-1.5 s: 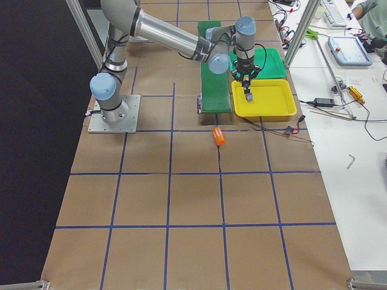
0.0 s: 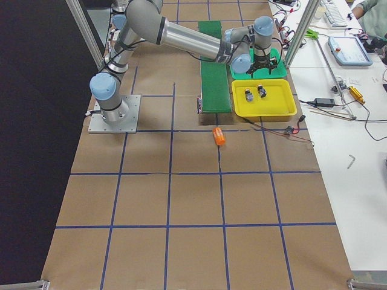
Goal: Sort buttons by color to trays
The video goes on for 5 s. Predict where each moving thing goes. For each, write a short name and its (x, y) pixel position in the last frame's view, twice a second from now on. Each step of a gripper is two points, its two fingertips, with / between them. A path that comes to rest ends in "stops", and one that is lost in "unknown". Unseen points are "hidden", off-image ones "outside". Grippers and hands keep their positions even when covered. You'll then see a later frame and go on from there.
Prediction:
orange cylinder: hidden hidden hidden (213, 68) (214, 74) (214, 80) (214, 87) (215, 93) (215, 100) (216, 109) (206, 119)
robot's right gripper: (252, 77)/(268, 74) (235, 58)/(251, 63) (219, 43)/(228, 55) (211, 36)/(215, 49) (214, 40)/(216, 52) (214, 38)/(215, 50) (212, 34)/(212, 46) stops

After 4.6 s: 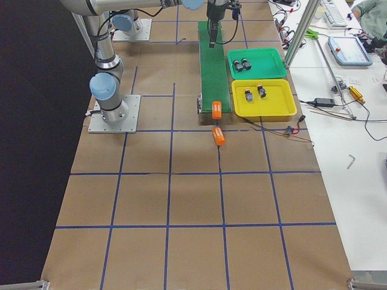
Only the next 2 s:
orange cylinder: (216, 110) (205, 120) (194, 126) (188, 125) (181, 123)

